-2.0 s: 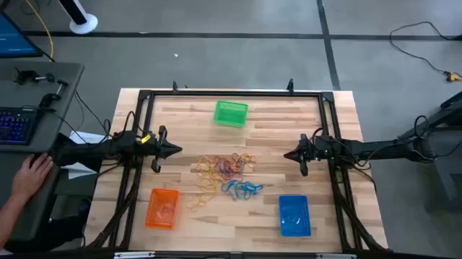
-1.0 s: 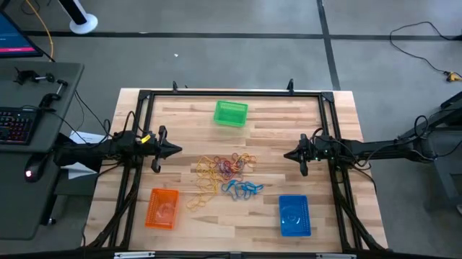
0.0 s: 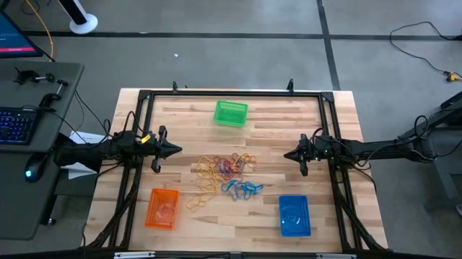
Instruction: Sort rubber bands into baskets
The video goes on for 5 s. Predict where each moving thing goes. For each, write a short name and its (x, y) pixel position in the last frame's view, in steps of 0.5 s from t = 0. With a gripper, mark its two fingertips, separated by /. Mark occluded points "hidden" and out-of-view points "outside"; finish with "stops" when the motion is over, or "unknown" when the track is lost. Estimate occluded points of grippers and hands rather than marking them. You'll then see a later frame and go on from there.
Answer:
robot's left gripper: (182, 149)/(182, 150) (182, 149)/(182, 149) (182, 149)/(182, 150) (182, 149)/(182, 149) (158, 127)/(158, 127) (191, 143)/(191, 144) (206, 153)/(206, 161) (207, 155)/(205, 163) (204, 150)/(204, 150) (217, 120)/(217, 120) (226, 97)/(226, 97)

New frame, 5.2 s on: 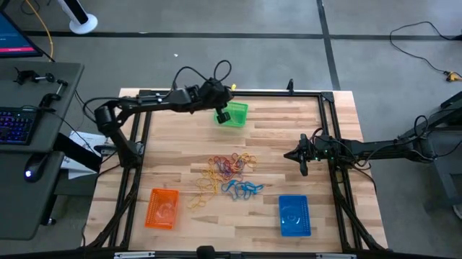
robot's left gripper: (229, 100)/(229, 100) (229, 99)/(230, 101) (225, 97)/(230, 105) (221, 124)/(224, 131) (208, 131)/(211, 136) (194, 140)/(195, 147) (196, 152)/(196, 159) (196, 150)/(196, 157) (196, 148)/(197, 153) stops
robot's right gripper: (284, 156)/(284, 156) (284, 156)/(284, 156) (284, 156)/(284, 156) (284, 154)/(284, 154) (287, 123)/(287, 123) (259, 153)/(259, 153) (253, 166)/(254, 160) (252, 162)/(253, 155) stops

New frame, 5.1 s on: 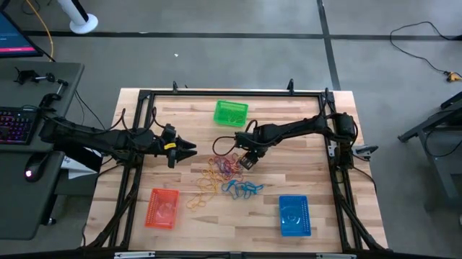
robot's left gripper: (196, 147)/(197, 152) (196, 147)/(197, 152) (196, 147)/(197, 152) (196, 147)/(197, 152) (196, 147)/(197, 152) (196, 147)/(197, 152) (196, 147)/(197, 152) (196, 147)/(197, 152) (197, 140)/(197, 145) (195, 131)/(194, 138) (194, 124)/(193, 131)
robot's right gripper: (251, 159)/(255, 156) (252, 160)/(254, 157) (251, 160)/(253, 158) (251, 162)/(253, 160) (252, 162)/(254, 160) (256, 161)/(258, 159) (255, 157)/(258, 155) (256, 158)/(259, 155) (263, 151)/(263, 151) (251, 131)/(251, 131) (234, 109)/(234, 109)

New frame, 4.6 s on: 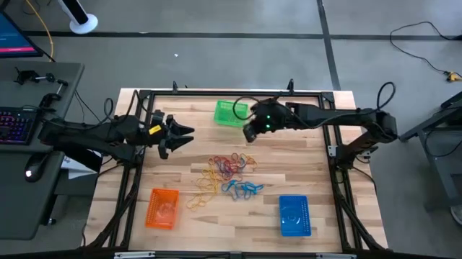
robot's left gripper: (195, 130)/(194, 137) (194, 124)/(193, 130) (193, 118)/(192, 125) (193, 118)/(192, 125) (193, 118)/(192, 125) (192, 117)/(192, 124) (200, 154)/(202, 160) (194, 172)/(197, 179) (198, 178)/(204, 184) stops
robot's right gripper: (243, 126)/(243, 126) (235, 108)/(235, 108) (234, 104)/(234, 104) (231, 96)/(231, 96) (237, 103)/(237, 103) (234, 110)/(239, 107) (243, 126)/(250, 118) (268, 164)/(277, 157) (280, 170)/(288, 162) (280, 169)/(287, 159) (278, 167)/(285, 157)

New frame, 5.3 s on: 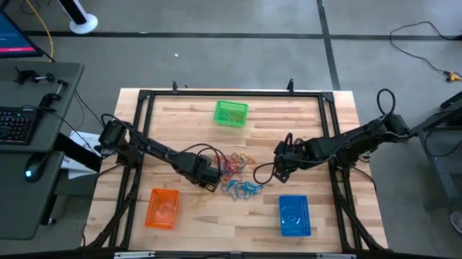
yellow rubber band: (207, 189) (207, 189) (207, 189) (207, 189) (208, 182) (211, 162) (220, 137) (233, 117) stops
robot's left gripper: (198, 180)/(203, 182) (200, 180)/(205, 183) (200, 181)/(204, 184) (200, 181)/(202, 182) (200, 167)/(200, 167) (215, 144)/(215, 144) (227, 115)/(227, 115) (231, 100)/(231, 100) (231, 106)/(231, 106) (216, 114)/(222, 120) (199, 190)/(201, 202)
robot's right gripper: (278, 166)/(285, 156) (277, 165)/(284, 156) (276, 165)/(284, 155) (276, 165)/(283, 155) (275, 164)/(283, 155) (270, 170)/(277, 160) (272, 157)/(279, 148) (273, 138)/(282, 132) (273, 137)/(283, 132) (274, 139)/(282, 131) (273, 144)/(280, 135)

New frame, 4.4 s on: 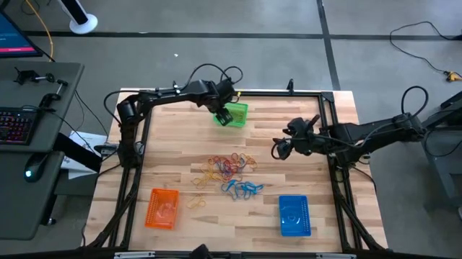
yellow rubber band: (196, 203) hidden hidden hidden hidden hidden (210, 176) hidden (230, 117) stops
robot's left gripper: (219, 109)/(224, 115) (206, 173)/(209, 184) (195, 199)/(196, 211) (195, 200)/(197, 209) (198, 206)/(198, 206) (206, 184)/(206, 184) (213, 156)/(213, 156) (230, 114)/(230, 114) (226, 112)/(228, 116) (220, 109)/(225, 117) (207, 153)/(209, 164)
robot's right gripper: (274, 138)/(282, 131) (273, 144)/(280, 134) (273, 143)/(280, 134) (273, 143)/(280, 134) (273, 143)/(280, 134) (271, 143)/(278, 134) (271, 143)/(278, 134) (268, 132)/(276, 127) (267, 122)/(276, 118) (265, 124)/(274, 118) (265, 131)/(272, 123)

